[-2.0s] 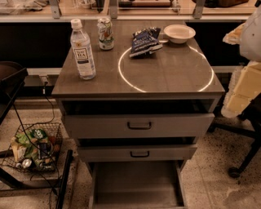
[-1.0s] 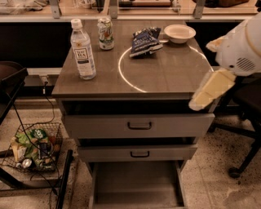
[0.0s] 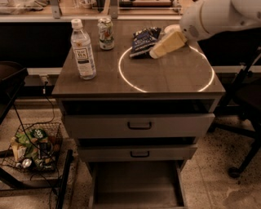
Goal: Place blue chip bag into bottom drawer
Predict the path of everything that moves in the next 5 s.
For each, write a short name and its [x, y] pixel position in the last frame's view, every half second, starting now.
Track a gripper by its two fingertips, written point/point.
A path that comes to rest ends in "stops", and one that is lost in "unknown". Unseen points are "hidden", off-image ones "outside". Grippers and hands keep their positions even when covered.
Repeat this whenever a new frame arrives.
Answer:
blue chip bag: [146, 42] [146, 42] [146, 42] [146, 42] [146, 42] [146, 42] [143, 42] [139, 43] [138, 42] stops
robot gripper: [152, 55]/[166, 31] [148, 54]/[163, 31] [138, 49]/[153, 31] [132, 46]/[144, 31] [130, 44]/[139, 32] [127, 47]/[137, 34] [127, 48]/[136, 36] [130, 43]/[134, 39] stops

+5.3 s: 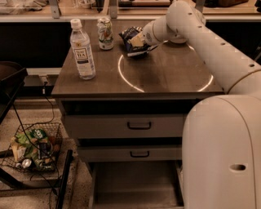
blue chip bag: [137, 41] [137, 41] [137, 41] [137, 41] [137, 41] [140, 26] [146, 11] [158, 4] [168, 3] [185, 14] [199, 33]
robot gripper: [131, 42]/[133, 39] [131, 42]/[133, 39] [131, 42]/[133, 39] [131, 42]/[133, 39] [131, 42]/[133, 39] [134, 25]/[137, 22] [139, 9]/[142, 7] [149, 2]/[152, 0] [159, 0]/[162, 0] [176, 12]/[180, 9] [190, 33]/[194, 27]

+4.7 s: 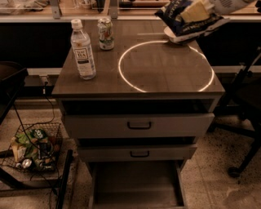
blue chip bag: [191, 18] [204, 41] [208, 79] [217, 126] [218, 143] [219, 151] [223, 171] [222, 186] [216, 188] [201, 188] [184, 191]
robot gripper: [182, 16]/[186, 11] [194, 41]/[199, 34] [202, 79]/[207, 71] [211, 124]/[216, 119] [214, 139]/[220, 136] [213, 146]/[219, 144] [218, 165]/[222, 163] [218, 180]/[222, 178] [212, 183]/[217, 181] [197, 185]/[201, 182] [181, 187]/[185, 185]

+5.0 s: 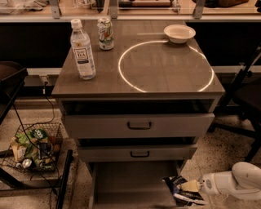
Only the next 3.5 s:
blue chip bag: [184, 191] [168, 191] [156, 191] [147, 192] [137, 192] [138, 192] stops
robot gripper: [181, 187]/[185, 185] [166, 187]/[170, 185] [155, 187]/[158, 185] [145, 187]/[148, 185] [135, 187]/[139, 185] [136, 187]/[139, 185] [135, 188]/[139, 185] [131, 188]/[135, 184]

